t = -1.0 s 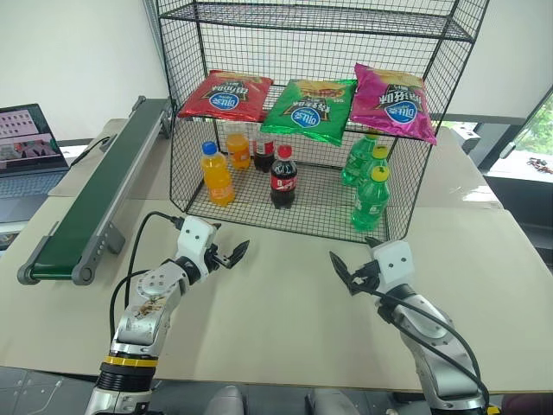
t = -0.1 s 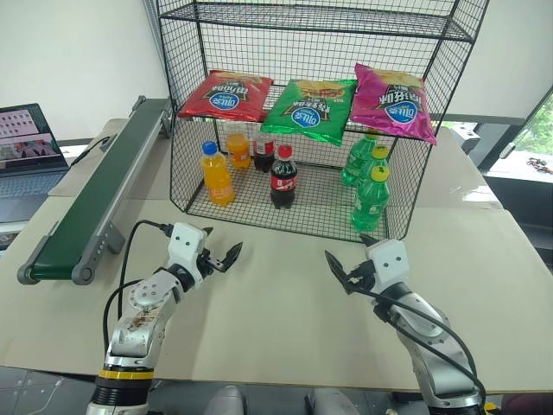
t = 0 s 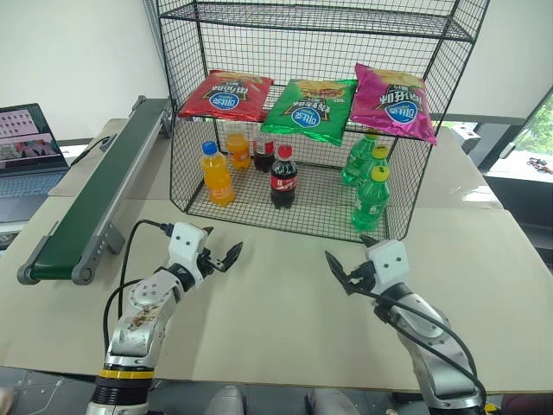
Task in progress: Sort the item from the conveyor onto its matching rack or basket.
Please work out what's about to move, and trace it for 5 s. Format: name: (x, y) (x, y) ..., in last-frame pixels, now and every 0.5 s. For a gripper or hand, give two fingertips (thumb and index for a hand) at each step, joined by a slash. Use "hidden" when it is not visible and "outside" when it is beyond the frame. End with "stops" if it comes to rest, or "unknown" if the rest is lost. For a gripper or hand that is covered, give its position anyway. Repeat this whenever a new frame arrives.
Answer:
red chip bag: (226, 95) (226, 95) (224, 80) (156, 57) (76, 72) (143, 100) (131, 122) (122, 139) (106, 163) (89, 188) (66, 225)
left gripper: (213, 227)/(243, 241) (214, 224)/(244, 239) (214, 220)/(245, 236) (211, 222)/(240, 239) (208, 223)/(238, 238) (206, 227)/(236, 242) (172, 234)/(198, 251) (48, 256)/(45, 285) (22, 279)/(40, 307) (33, 276)/(50, 302) (23, 275)/(42, 302)
right gripper: (325, 251)/(359, 235) (327, 252)/(362, 236) (326, 250)/(362, 234) (323, 249)/(359, 233) (321, 248)/(356, 232) (320, 250)/(355, 232) (306, 244)/(335, 220) (261, 239)/(270, 197) (246, 248)/(250, 194) (246, 244)/(251, 189) (244, 249)/(247, 189)
human hand: outside outside (207, 72)/(213, 89) (135, 10)/(137, 29) (72, 44)/(71, 58) (143, 95)/(149, 106) outside outside outside outside outside

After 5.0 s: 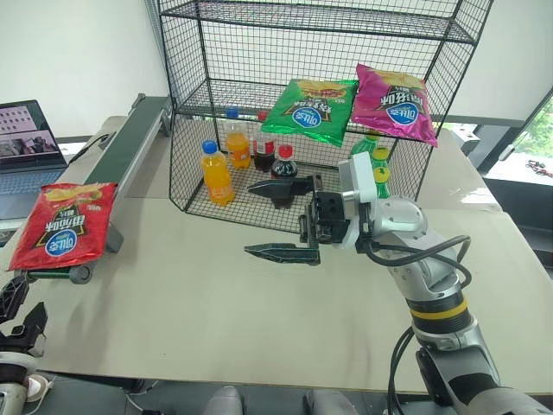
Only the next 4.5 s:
red chip bag: (66, 225) (44, 263) (70, 206) (128, 103) (182, 66) (206, 85) (231, 99) (236, 89) (237, 91) (239, 93)
left gripper: (23, 275)/(42, 302) (22, 270)/(30, 292) (62, 200)/(65, 215) (136, 85)/(138, 100) (190, 39)/(192, 53) (205, 71)/(206, 82) (226, 97)/(226, 105) (229, 87)/(231, 101) (220, 119)/(230, 148) (200, 223)/(230, 224)
right gripper: (244, 249)/(247, 189) (243, 245)/(247, 187) (251, 213)/(267, 158) (264, 161)/(299, 110) (276, 138)/(324, 92) (283, 138)/(332, 96) (289, 137)/(340, 101) (288, 144)/(336, 112) (299, 173)/(344, 148) (318, 230)/(356, 210)

